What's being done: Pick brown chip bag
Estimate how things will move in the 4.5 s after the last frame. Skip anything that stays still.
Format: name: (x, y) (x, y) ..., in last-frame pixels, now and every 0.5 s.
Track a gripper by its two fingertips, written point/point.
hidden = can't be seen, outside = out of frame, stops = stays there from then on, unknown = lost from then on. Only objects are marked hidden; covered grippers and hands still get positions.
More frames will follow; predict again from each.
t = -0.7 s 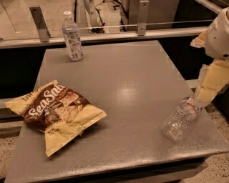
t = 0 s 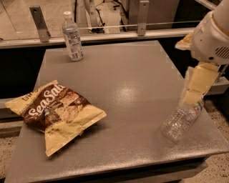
brown chip bag: (56, 115) (56, 115) (56, 115) (56, 115) (56, 115) (56, 115) (55, 112) (57, 104) (62, 93) (64, 87)
robot gripper: (185, 107)/(176, 47) (142, 126)/(135, 61) (100, 145)/(93, 75) (86, 146)/(81, 81) (71, 147)/(69, 87) (62, 146)/(63, 93) (60, 135)/(62, 99) (59, 118)/(61, 101) (62, 98)/(64, 87) (64, 86)/(66, 76)

